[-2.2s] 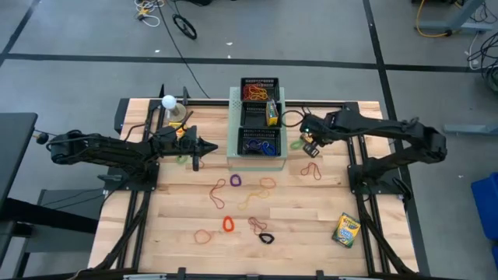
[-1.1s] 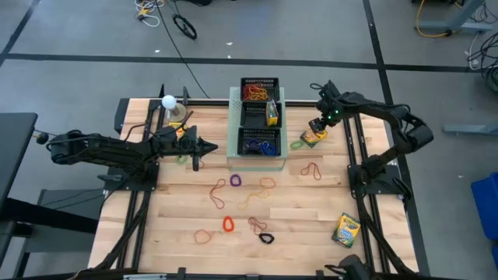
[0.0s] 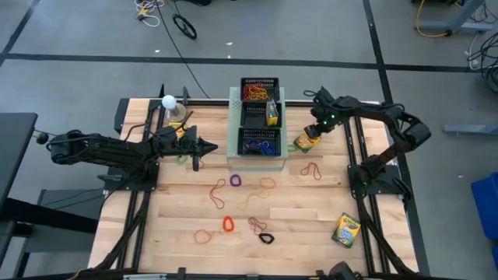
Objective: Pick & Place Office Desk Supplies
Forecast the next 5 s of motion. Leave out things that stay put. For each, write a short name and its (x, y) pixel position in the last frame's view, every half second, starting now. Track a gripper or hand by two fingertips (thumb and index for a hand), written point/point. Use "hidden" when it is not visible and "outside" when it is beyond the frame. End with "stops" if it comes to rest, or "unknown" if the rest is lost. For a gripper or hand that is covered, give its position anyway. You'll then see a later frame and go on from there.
yellow crayon box: (307, 141) (307, 142) (307, 142) (304, 151) (301, 160) (296, 171) (288, 183) (286, 186) stops
robot's right gripper: (311, 136)/(318, 133) (312, 138)/(312, 138) (316, 133)/(316, 133) (316, 137)/(316, 137) (312, 151)/(312, 151) (300, 174)/(300, 174) (288, 185)/(288, 185) (287, 186)/(287, 186) (286, 187)/(286, 186) (286, 188)/(286, 188) (286, 194)/(285, 189)

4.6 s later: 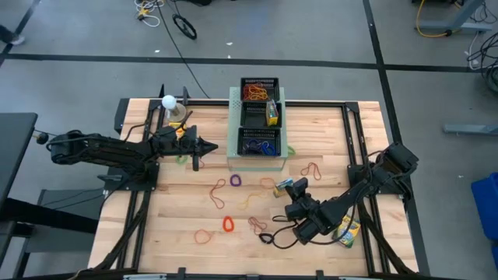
human hand: outside outside outside outside outside (281, 2)/(278, 7) (330, 42)/(325, 51) (385, 84)/(380, 93) (441, 133)/(436, 140) (492, 209)/(490, 216) outside
robot's right gripper: (286, 189)/(286, 188) (286, 195)/(285, 189) (287, 197)/(286, 186) (288, 196)/(287, 185) (288, 196)/(287, 185) (286, 199)/(287, 188) (288, 183)/(288, 183) (290, 184)/(289, 177) (285, 194)/(282, 180) (290, 192)/(287, 179) (291, 192)/(288, 179)

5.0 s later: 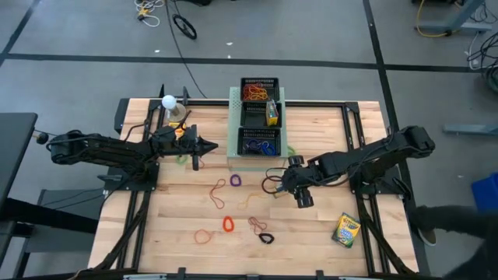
yellow crayon box: (283, 188) (283, 188) (284, 189) (284, 189) (286, 190) (289, 193) stops
robot's right gripper: (291, 192)/(288, 179) (290, 192)/(288, 178) (291, 193)/(288, 179) (290, 192)/(288, 183) (288, 192)/(290, 187) (294, 194)/(299, 193) (292, 199)/(296, 197) (292, 198)/(297, 196) (292, 199)/(301, 196) (286, 200)/(296, 196) (285, 199)/(296, 194)

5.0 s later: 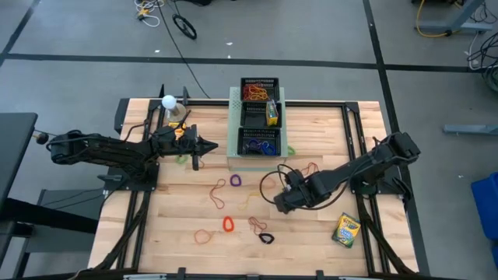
yellow crayon box: (289, 197) (289, 198) (289, 198) (289, 198) (289, 198) (289, 198) (289, 198) (288, 198) (286, 199) (285, 199) (280, 202)
robot's right gripper: (285, 199)/(296, 194) (283, 197)/(296, 190) (285, 194)/(298, 187) (285, 192)/(297, 184) (283, 192)/(296, 185) (278, 196)/(291, 185) (283, 197)/(296, 187) (283, 195)/(296, 185) (285, 200)/(297, 191) (283, 204)/(294, 197) (278, 203)/(284, 200)

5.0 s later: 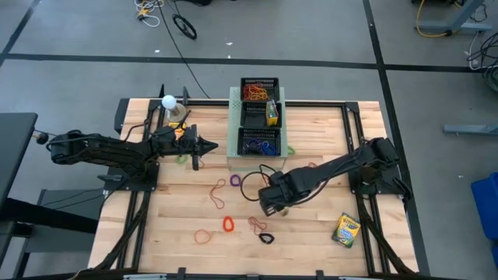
yellow crayon box: (280, 202) (266, 184) (264, 157) (263, 130) (261, 114) stops
robot's right gripper: (278, 203)/(284, 200) (258, 191)/(262, 189) (252, 124)/(256, 123) (262, 108)/(267, 108) (261, 113)/(265, 112) (261, 113)/(266, 112) (259, 113)/(267, 111) (261, 103)/(271, 98) (276, 130)/(277, 130) (287, 148)/(287, 148) (287, 150)/(287, 150)

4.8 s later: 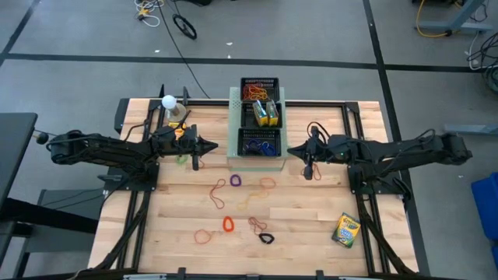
robot's left gripper: (218, 145)/(218, 146) (218, 145)/(218, 146) (218, 145)/(218, 146) (218, 145)/(218, 146) (218, 145)/(218, 145) (218, 146)/(218, 146) (223, 166)/(223, 166) (224, 195)/(224, 196) (214, 200)/(214, 206) (214, 200)/(213, 205) (216, 195)/(216, 195)
robot's right gripper: (287, 151)/(287, 150) (287, 150)/(287, 150) (287, 150)/(287, 149) (290, 160)/(290, 160) (301, 155)/(301, 155) (303, 149)/(303, 148) (304, 144)/(304, 144) (304, 144)/(304, 143) (302, 149)/(302, 149) stops

